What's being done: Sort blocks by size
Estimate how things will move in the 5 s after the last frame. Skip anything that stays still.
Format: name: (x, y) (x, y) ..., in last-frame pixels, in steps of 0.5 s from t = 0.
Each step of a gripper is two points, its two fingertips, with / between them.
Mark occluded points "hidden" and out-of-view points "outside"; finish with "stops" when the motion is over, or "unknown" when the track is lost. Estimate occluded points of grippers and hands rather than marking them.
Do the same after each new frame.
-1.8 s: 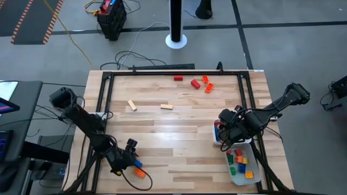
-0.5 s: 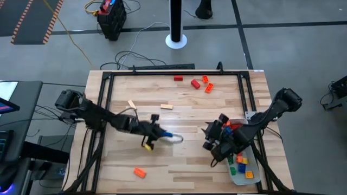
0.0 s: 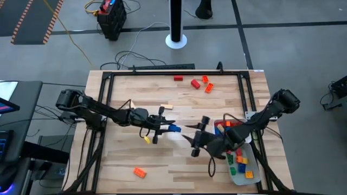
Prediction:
blue toy brick: (175, 128) (175, 129) (178, 128) (187, 126) (213, 130) (218, 133) stops
robot's left gripper: (176, 127)/(175, 131) (176, 128)/(176, 131) (177, 128)/(176, 132) (174, 122)/(174, 131) (171, 120)/(171, 129) (171, 118)/(170, 127) (168, 112)/(168, 120) (167, 104)/(167, 113) (163, 106)/(164, 114) stops
robot's right gripper: (183, 134)/(186, 125) (172, 133)/(174, 123) (169, 130)/(171, 123) (180, 128)/(181, 123) (221, 126)/(223, 123) (221, 122)/(227, 115) (207, 99)/(212, 93) (207, 93)/(207, 85) (206, 93)/(206, 85) (210, 93)/(206, 86) (213, 90)/(208, 84)

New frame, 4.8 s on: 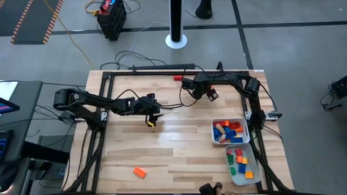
long orange toy brick: (209, 88) hidden hidden (213, 97) (220, 114) hidden (221, 126) (221, 126) (221, 126) (221, 126) hidden
flat wooden block: (166, 107) (166, 107) (166, 107) (166, 107) (166, 107) (166, 107) (166, 107) (167, 107) (167, 107) (168, 109) (170, 114)
robot's left gripper: (163, 107)/(163, 115) (162, 107)/(162, 115) (162, 107)/(162, 115) (162, 107)/(162, 115) (159, 107)/(159, 114) (159, 110)/(159, 117) (164, 105)/(164, 112) (167, 105)/(167, 111) (166, 107)/(166, 110) (168, 109)/(168, 111) (171, 114)/(170, 117)
robot's right gripper: (213, 90)/(208, 84) (214, 92)/(208, 86) (210, 91)/(208, 89) (213, 99)/(212, 96) (218, 115)/(219, 112) (222, 127)/(225, 118) (203, 121)/(208, 112) (196, 122)/(199, 113) (191, 122)/(194, 112) (181, 119)/(183, 108) (174, 123)/(174, 113)

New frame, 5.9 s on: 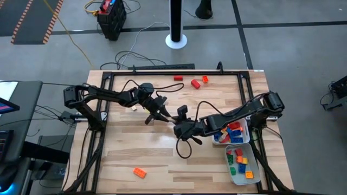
flat wooden block: (171, 120) (175, 122) hidden hidden hidden (227, 137) stops
red toy brick: (195, 84) (195, 84) (195, 84) (195, 84) (195, 84) (195, 84) hidden hidden hidden hidden (216, 120)
robot's left gripper: (171, 119)/(169, 121) (171, 116)/(168, 121) (169, 116)/(166, 121) (167, 117)/(164, 122) (156, 103)/(156, 110) (157, 109)/(157, 115) (158, 112)/(157, 118) (157, 113)/(156, 119) (157, 113)/(156, 119) (156, 113)/(155, 120) (156, 117)/(155, 123)
robot's right gripper: (172, 120)/(172, 117) (178, 123)/(178, 120) (214, 123)/(216, 121) (219, 133)/(220, 129) (216, 123)/(219, 118) (193, 101)/(196, 96) (189, 90)/(194, 85) (191, 85)/(197, 79) (194, 91)/(197, 87) (200, 103)/(202, 99) (220, 115)/(224, 111)

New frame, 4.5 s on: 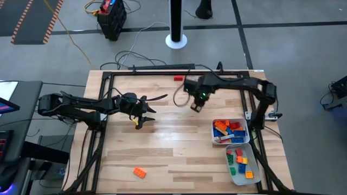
red toy brick: hidden (216, 120) hidden hidden (231, 126) (231, 126) (231, 126) (231, 126) (231, 126) (231, 126) hidden
short orange toy brick: hidden (205, 79) (205, 79) hidden hidden (205, 79) (205, 79) (204, 83) (203, 88) (202, 94) hidden
robot's right gripper: (200, 103)/(202, 99) (220, 115)/(224, 111) (231, 126)/(238, 121) (224, 113)/(231, 108) (205, 90)/(212, 86) (202, 81)/(208, 78) (200, 81)/(206, 78) (200, 81)/(207, 79) (198, 89)/(204, 86) (197, 97)/(201, 93) (208, 113)/(213, 108)

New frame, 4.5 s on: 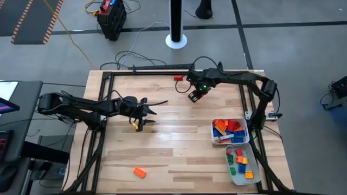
short orange toy brick: (202, 94) hidden hidden hidden (218, 128) hidden hidden hidden hidden hidden (220, 136)
robot's left gripper: (156, 115)/(156, 121) (155, 116)/(155, 122) (157, 117)/(157, 123) (165, 113)/(165, 119) (190, 110)/(189, 117) (203, 113)/(203, 120) (213, 116)/(213, 122) (214, 120)/(214, 125) (220, 121)/(221, 127) (218, 121)/(219, 127) (217, 120)/(216, 126)
robot's right gripper: (197, 97)/(201, 93) (208, 113)/(213, 108) (218, 129)/(224, 124) (217, 130)/(222, 126) (217, 131)/(223, 127) (216, 130)/(221, 125) (219, 131)/(223, 125) stops

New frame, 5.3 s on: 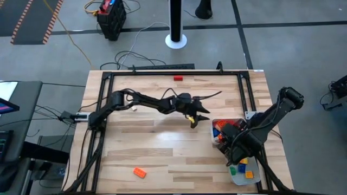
robot's left gripper: (210, 114)/(210, 119) (192, 107)/(192, 111) (174, 106)/(174, 111) (172, 107)/(172, 112) (172, 107)/(172, 112) (172, 105)/(172, 110) stops
robot's right gripper: (221, 135)/(225, 129) (222, 139)/(227, 133) (224, 138)/(231, 132) (224, 140)/(231, 134) (218, 140)/(225, 134) (220, 139)/(222, 132) (219, 137)/(220, 133) (221, 136)/(221, 136) (221, 136)/(221, 136) (218, 139)/(220, 131) (216, 139)/(216, 132)

